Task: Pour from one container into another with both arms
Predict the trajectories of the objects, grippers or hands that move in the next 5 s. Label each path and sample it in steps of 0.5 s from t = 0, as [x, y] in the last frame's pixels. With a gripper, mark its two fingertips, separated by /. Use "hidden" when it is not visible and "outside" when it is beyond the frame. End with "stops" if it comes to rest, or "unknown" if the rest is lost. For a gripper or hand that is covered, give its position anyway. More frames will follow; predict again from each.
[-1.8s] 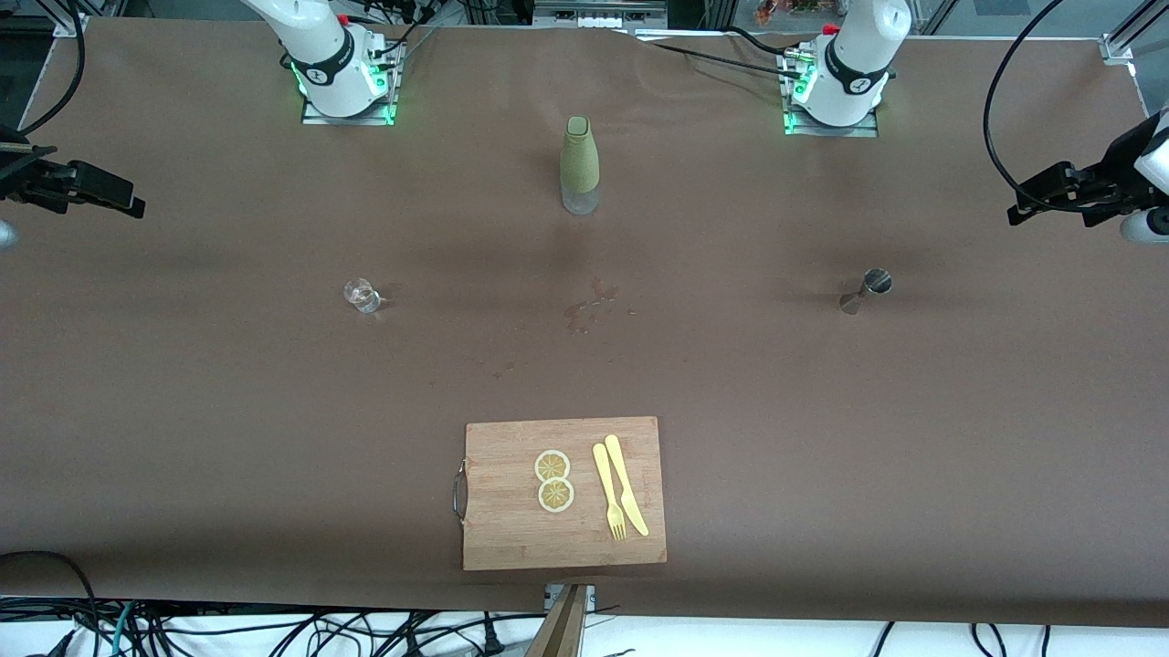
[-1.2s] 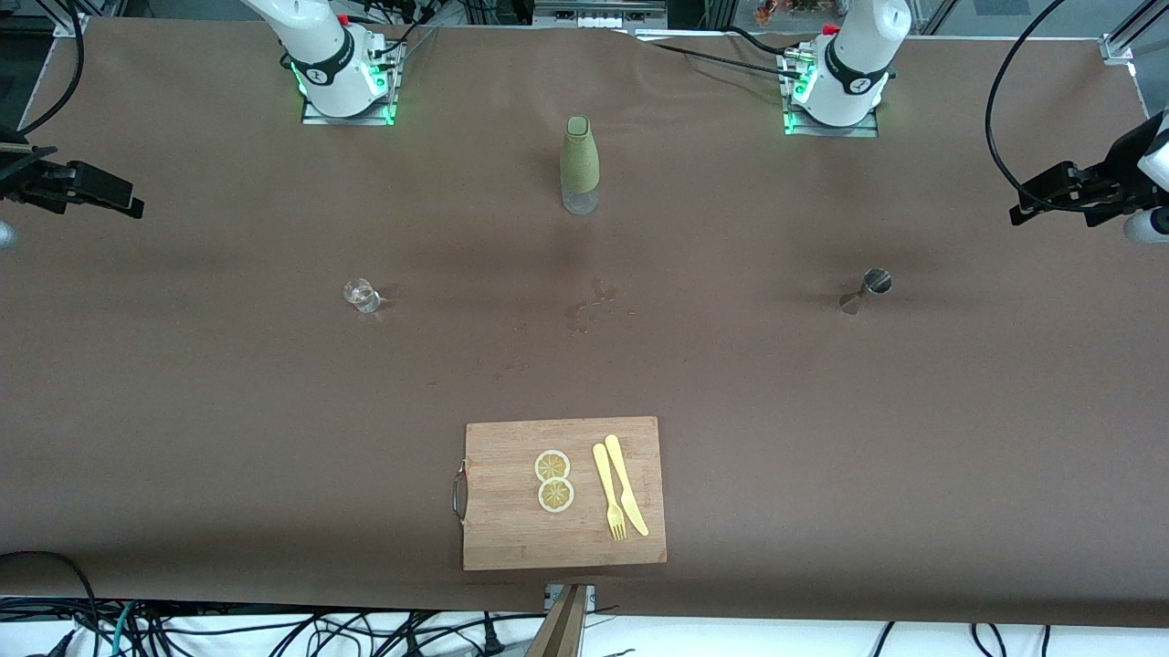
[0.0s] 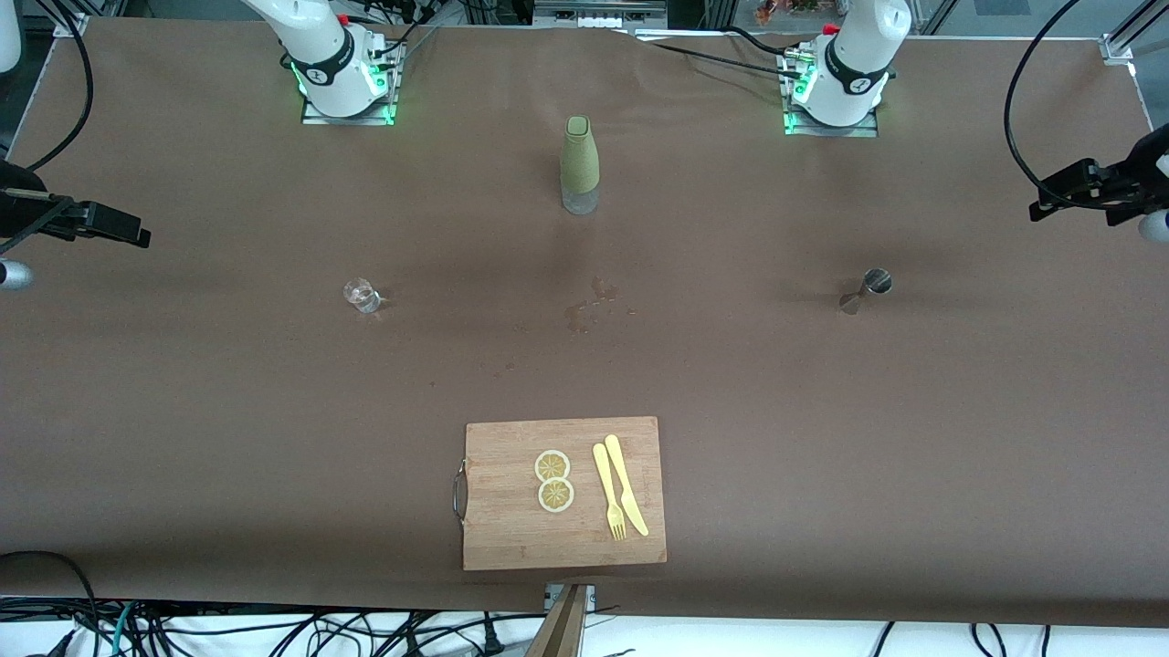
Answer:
robot's left gripper: [1034, 214]/[1105, 218] [1067, 237]/[1131, 264] [1058, 263]/[1100, 305] [1011, 263]/[1032, 311] [956, 258]/[967, 304] [897, 256]/[903, 300] [870, 270]/[877, 314] [861, 279]/[868, 320] [853, 283]/[859, 319] stops
robot's right gripper: [75, 233]/[144, 240] [81, 220]/[149, 212] [98, 229]/[143, 186] [142, 259]/[158, 204] [209, 303]/[210, 249] [277, 326]/[275, 278] [327, 324]/[323, 280] [367, 330]/[364, 287] [382, 326]/[376, 283] [388, 310]/[385, 291] [389, 306]/[387, 294]

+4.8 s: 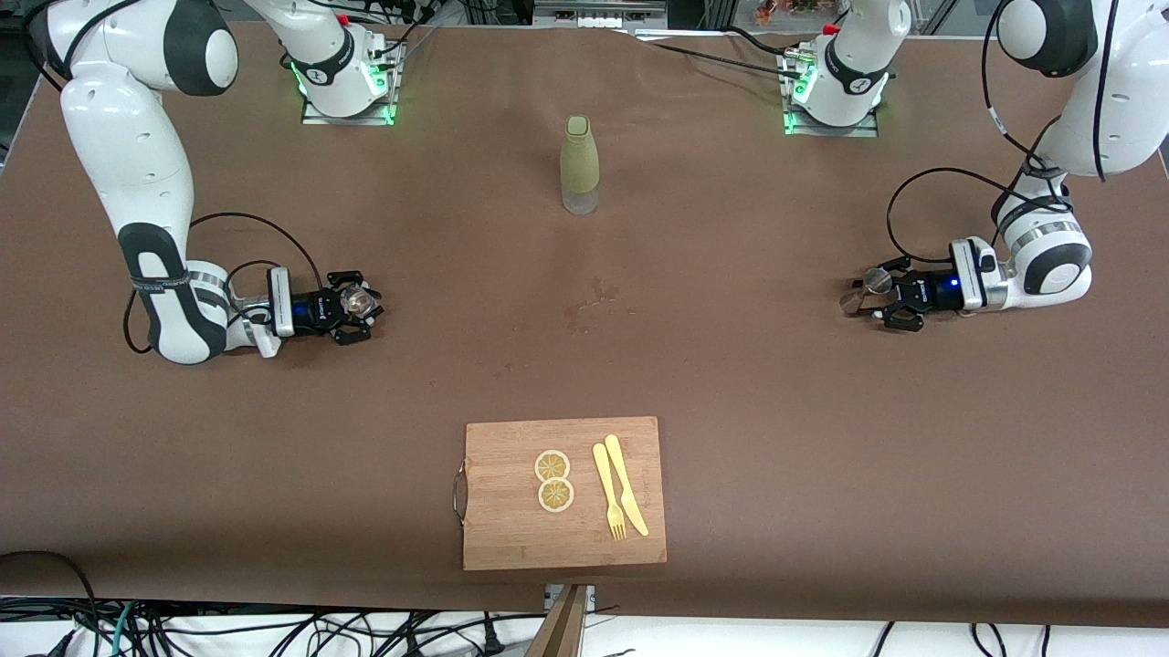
small clear glass: [362, 303] [358, 303] [359, 303] [392, 296] [424, 293] [455, 279] [476, 266] [483, 257] [481, 254] stops
metal jigger: [866, 292] [866, 292] [866, 292] [860, 296] [807, 308] [708, 319] [608, 303] [565, 297] [544, 292] [526, 288] [515, 282]
robot's left gripper: [853, 286]/[858, 313] [854, 288]/[858, 308] [855, 293]/[857, 303] [855, 294]/[856, 304] [800, 304]/[800, 315] [698, 319]/[698, 330] [600, 303]/[601, 314] [553, 293]/[556, 304] [537, 293]/[541, 304] [519, 291]/[523, 302] [510, 287]/[514, 298]
robot's right gripper: [388, 308]/[386, 294] [386, 306]/[385, 300] [392, 307]/[391, 300] [426, 299]/[426, 291] [464, 299]/[464, 291] [496, 290]/[496, 281] [516, 277]/[516, 268] [518, 269]/[518, 260] [508, 264]/[507, 256] stops

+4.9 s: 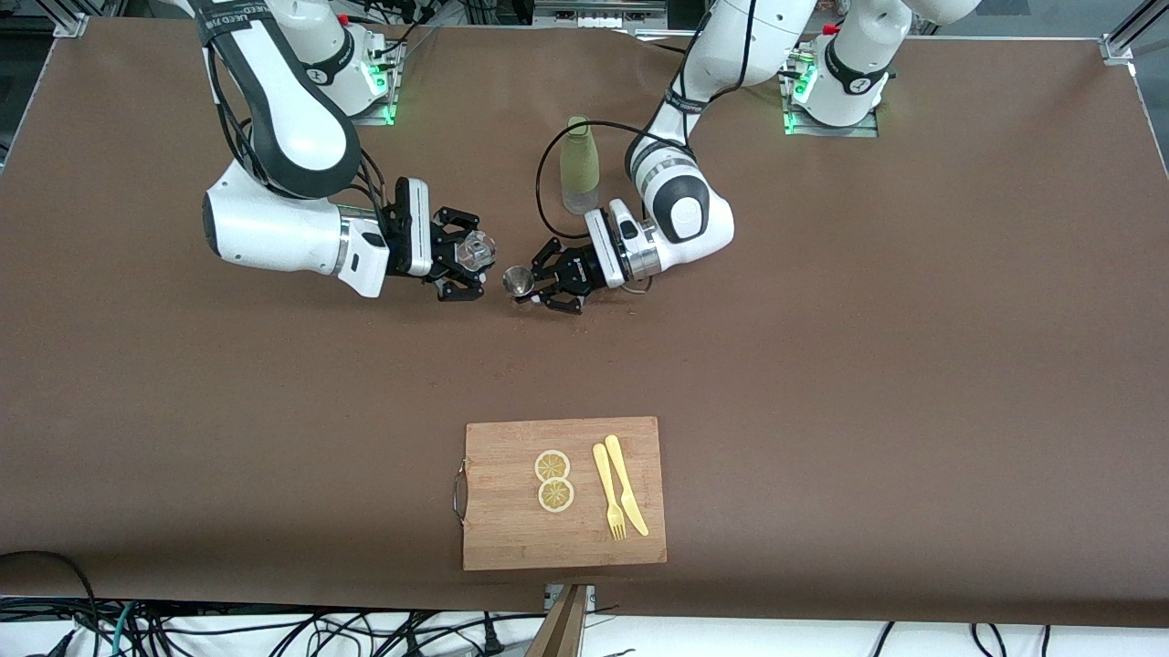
small clear glass: [475, 254] [475, 252] [479, 245] [471, 248] [472, 251] [478, 248] [479, 248] [463, 243] [427, 232] [391, 221] [321, 226]
metal jigger: [517, 285] [511, 275] [510, 274] [510, 273] [510, 270] [510, 272] [508, 271] [516, 276] [534, 288] [552, 301] [635, 321]
robot's left gripper: [512, 289]/[516, 300] [502, 278]/[506, 289] [503, 278]/[506, 290] [502, 277]/[506, 289] [500, 275]/[504, 287] [501, 277]/[505, 288] [499, 275]/[503, 286] [499, 275]/[503, 287] [500, 277]/[504, 288] [529, 296]/[534, 308] [624, 322]/[628, 333]
robot's right gripper: [501, 266]/[500, 258] [496, 266]/[496, 259] [499, 262]/[499, 255] [490, 266]/[490, 258] [490, 268]/[490, 261] [496, 266]/[495, 259] [496, 266]/[495, 259] [498, 265]/[497, 258] [517, 258]/[517, 250] [455, 233]/[454, 224] [358, 229]/[357, 222]

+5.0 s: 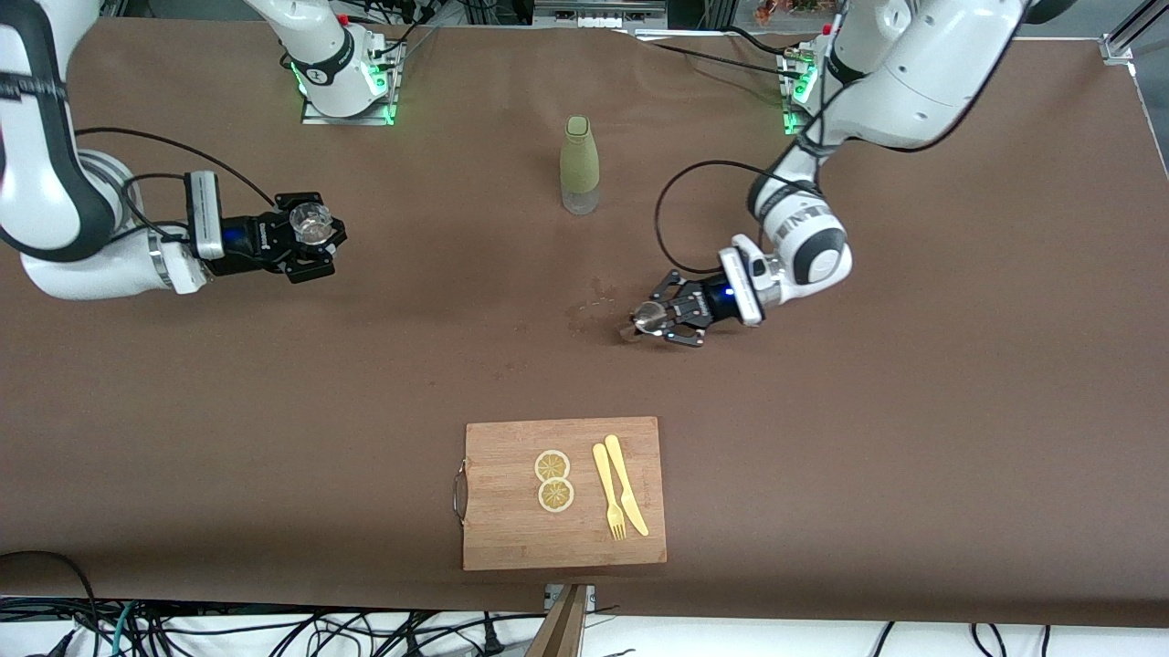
small clear glass: [314, 226] [323, 238] [329, 250] [331, 258] stops
metal jigger: [643, 323] [746, 309] [806, 292] [836, 287] stops
robot's left gripper: [632, 321]/[636, 333] [738, 307]/[739, 319] [796, 290]/[796, 300] [827, 285]/[827, 296] [826, 292]/[825, 302] [829, 289]/[829, 304] [854, 272]/[855, 317] [950, 262]/[951, 311] [1039, 224]/[1057, 278] [1057, 189]/[1108, 229] [1049, 173]/[1119, 192]
robot's right gripper: [357, 231]/[356, 224] [359, 241]/[357, 235] [360, 253]/[359, 247] [360, 262]/[359, 256] [360, 274]/[357, 252] [329, 286]/[324, 245] [243, 290]/[244, 246] [192, 282]/[207, 236] [156, 255]/[188, 225] [52, 222]/[110, 203] [26, 204]/[102, 194]

